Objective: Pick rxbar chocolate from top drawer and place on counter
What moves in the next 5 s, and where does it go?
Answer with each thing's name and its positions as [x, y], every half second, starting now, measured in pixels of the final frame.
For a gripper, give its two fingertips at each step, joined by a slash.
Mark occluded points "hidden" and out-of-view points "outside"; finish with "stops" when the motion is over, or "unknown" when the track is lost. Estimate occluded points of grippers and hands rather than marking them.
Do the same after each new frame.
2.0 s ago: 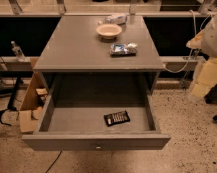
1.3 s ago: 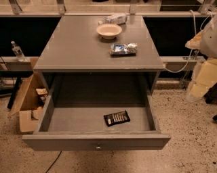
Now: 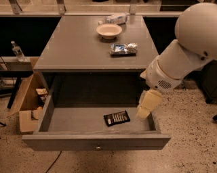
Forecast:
black rxbar chocolate bar: [117, 119] [117, 119] [117, 119] [117, 119] [117, 119] [117, 119] [117, 119] [117, 119] [117, 119] [117, 117] [117, 113]
robot gripper with yellow fingers: [139, 118]/[140, 76] [134, 118]/[134, 79] [125, 119]/[124, 82] [122, 120]/[120, 85] [117, 124]/[116, 91] [117, 124]/[115, 92] [118, 124]/[114, 94] [118, 128]/[114, 97] [118, 129]/[114, 102] [116, 126]/[113, 106] [115, 117]/[114, 107]

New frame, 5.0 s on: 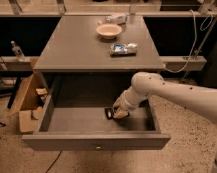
black rxbar chocolate bar: [117, 113] [122, 106] [126, 99] [127, 95] [128, 91] [121, 80] [112, 67] [109, 63] [103, 58] [94, 54] [89, 53]
robot gripper with yellow fingers: [115, 117]/[114, 107] [119, 110]/[118, 99] [124, 104]/[122, 92] [125, 100]/[123, 87] [125, 96]/[124, 83] [119, 84]/[118, 71] [110, 72]/[108, 57] [106, 68]/[105, 54] [98, 63]/[99, 50] [89, 59]/[92, 47] [84, 57]/[87, 47]

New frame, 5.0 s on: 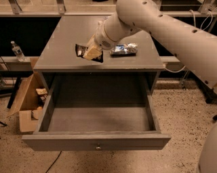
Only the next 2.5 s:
black rxbar chocolate bar: [89, 53] [83, 51] [77, 48] [74, 49] [75, 52] [75, 55]
robot gripper with yellow fingers: [84, 57]/[87, 47] [78, 54]/[81, 45] [71, 52]/[75, 44] [69, 52]/[72, 43] [70, 56]/[74, 45] [71, 58]/[76, 46]

